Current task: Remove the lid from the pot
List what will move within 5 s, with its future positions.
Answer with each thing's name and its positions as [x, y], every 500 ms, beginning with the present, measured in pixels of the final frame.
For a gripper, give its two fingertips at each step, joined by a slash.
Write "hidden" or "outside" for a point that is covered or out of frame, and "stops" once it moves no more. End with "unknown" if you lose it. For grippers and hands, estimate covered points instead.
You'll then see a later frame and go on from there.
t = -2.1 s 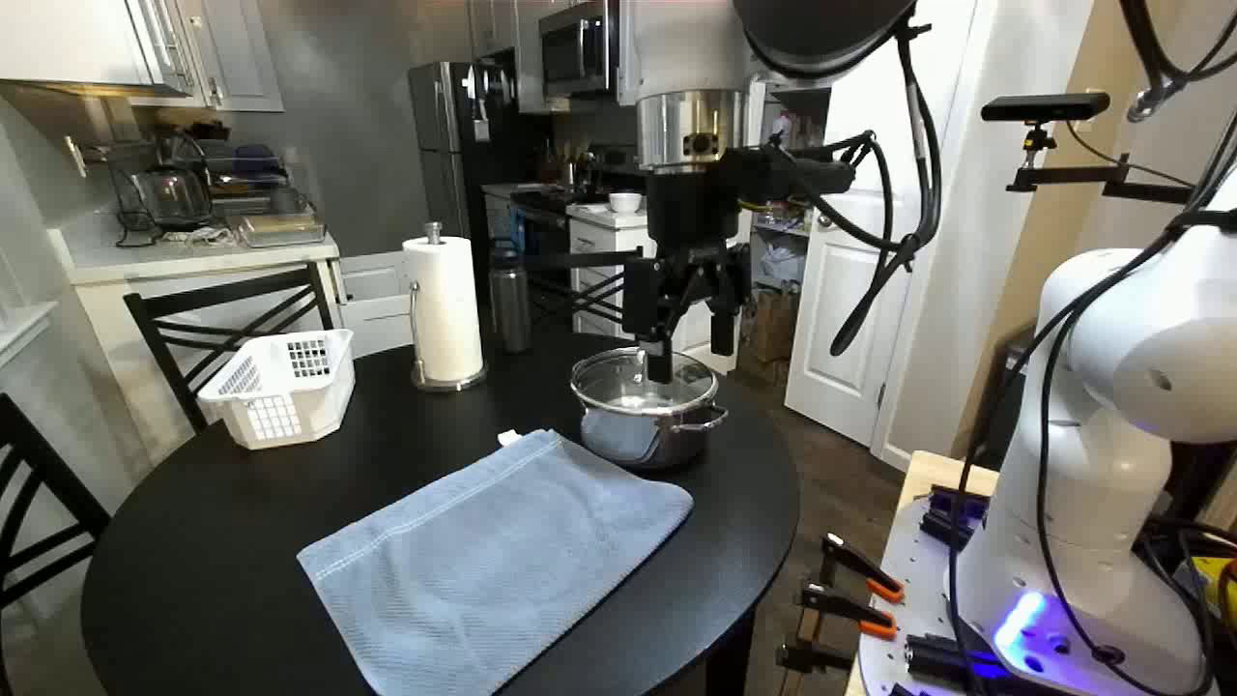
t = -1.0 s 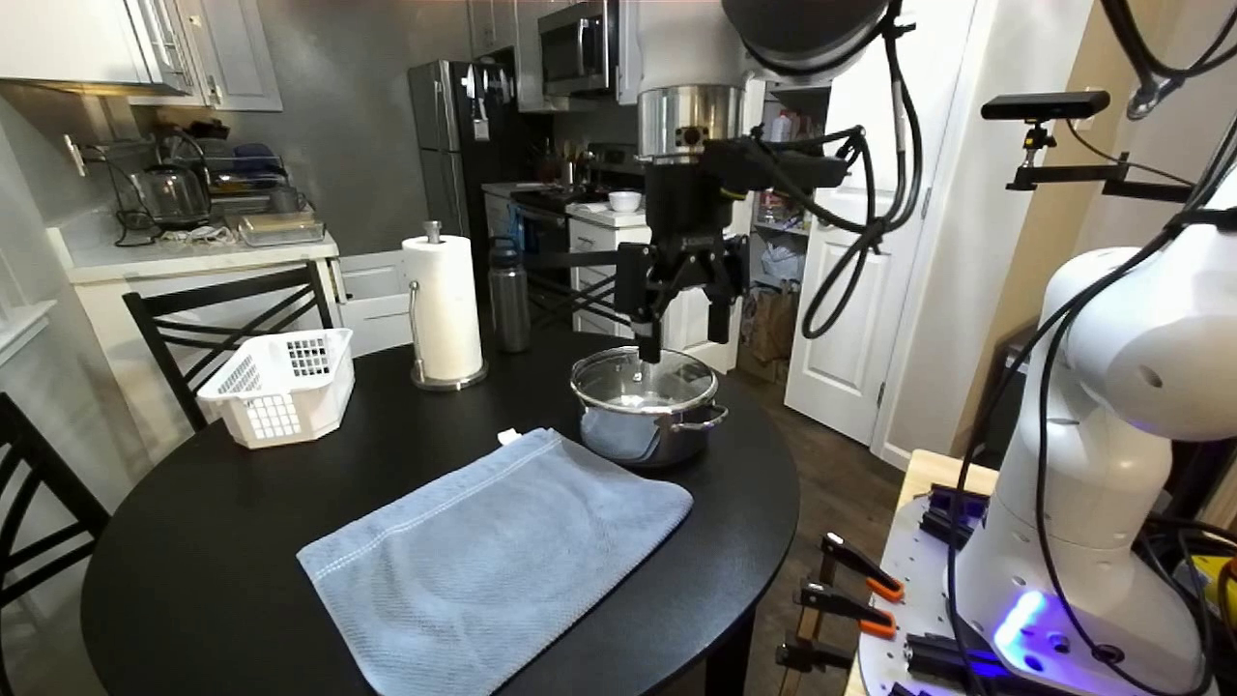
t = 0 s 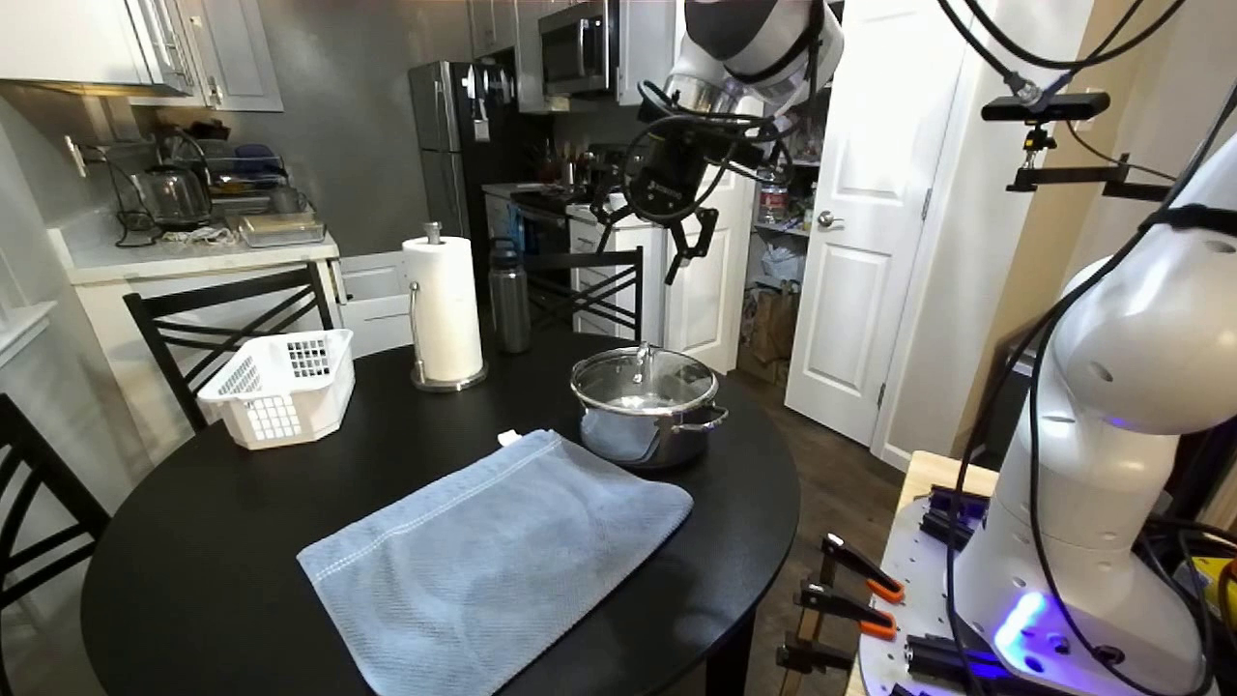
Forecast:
gripper: [666, 284]/[602, 259] [663, 284]/[600, 258] [663, 284]/[600, 258] [663, 284]/[600, 258] [663, 284]/[600, 258] [648, 280]/[598, 249] [658, 323]/[612, 298] [676, 336]/[633, 314] [678, 344]/[635, 325] stops

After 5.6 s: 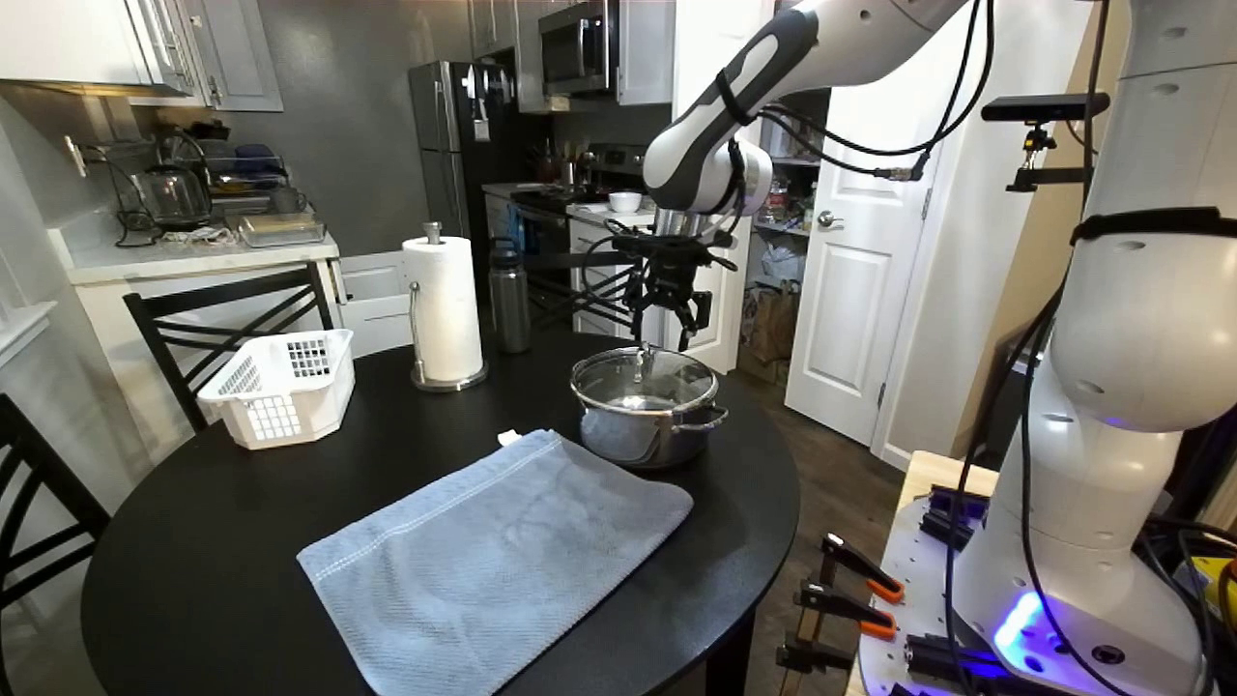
glass pot lid: [644, 379] [644, 379] [644, 379] [644, 379] [644, 379] [642, 375] [634, 357] [625, 339] [578, 343] [523, 393] [492, 441]
gripper: [680, 351]/[637, 335] [673, 357]/[629, 343] [679, 349]/[635, 337] [673, 352]/[628, 341] [666, 356]/[625, 347] [655, 359]/[636, 355] [650, 358]/[641, 356] [642, 323]/[633, 320] [590, 312]/[579, 309] [513, 371]/[501, 370] [499, 408]/[487, 408]

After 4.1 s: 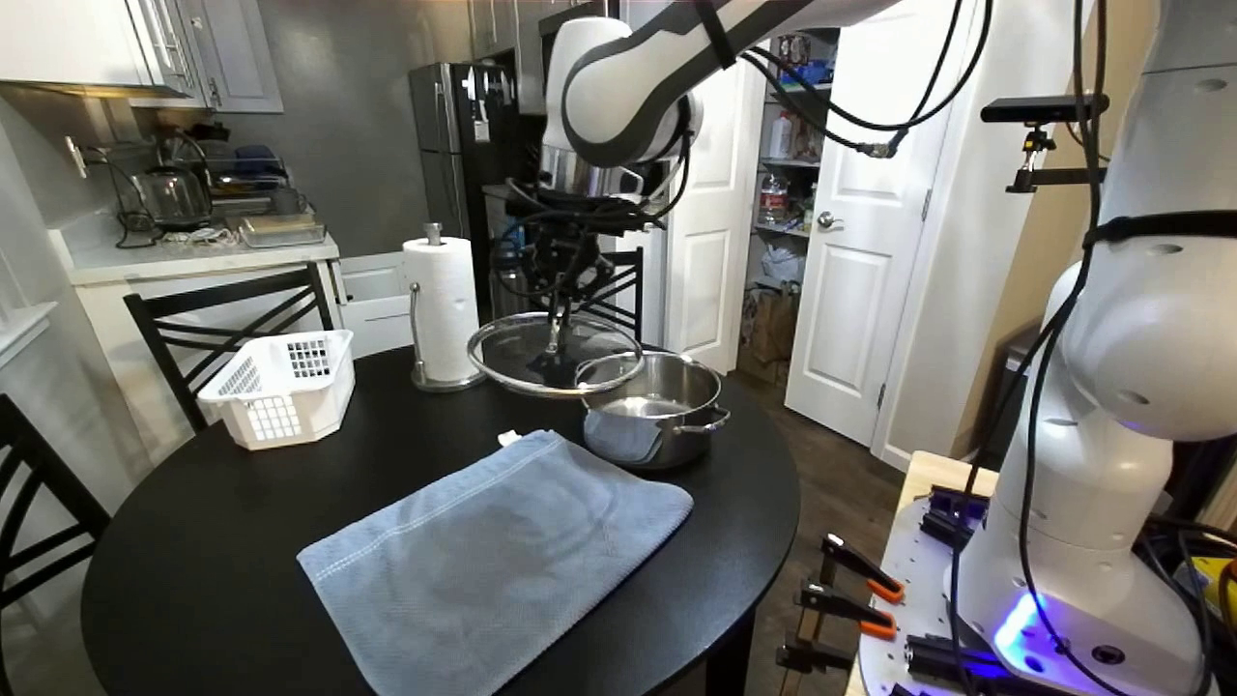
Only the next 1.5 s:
glass pot lid: [555, 354] [511, 408] [493, 450] [501, 485]
gripper: [566, 322]/[555, 320] [503, 386]/[491, 385] [500, 416]/[489, 417] [507, 447]/[493, 448]

